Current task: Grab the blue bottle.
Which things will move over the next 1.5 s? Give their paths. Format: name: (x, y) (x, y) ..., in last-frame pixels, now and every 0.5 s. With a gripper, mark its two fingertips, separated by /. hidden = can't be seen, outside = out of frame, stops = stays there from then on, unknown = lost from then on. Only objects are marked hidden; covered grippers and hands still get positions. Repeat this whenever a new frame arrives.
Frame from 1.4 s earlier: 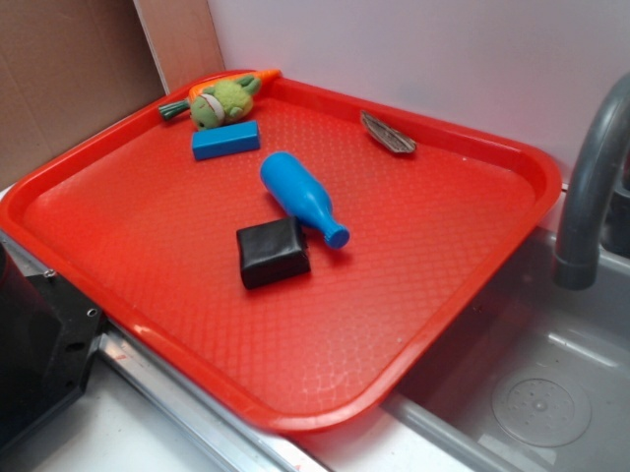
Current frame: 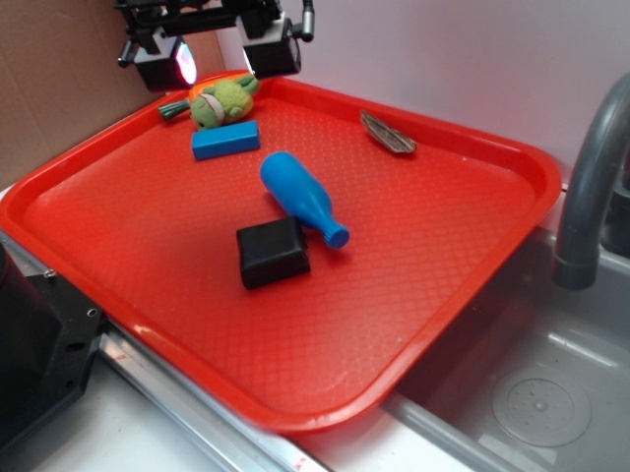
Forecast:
blue bottle: (300, 196) (299, 197) (284, 167) (151, 86)
black block: (273, 253) (273, 253) (263, 256) (259, 258)
robot's right gripper: (189, 90)/(270, 75) (240, 192)/(316, 175) (275, 211)/(341, 200) (178, 98)/(238, 104)

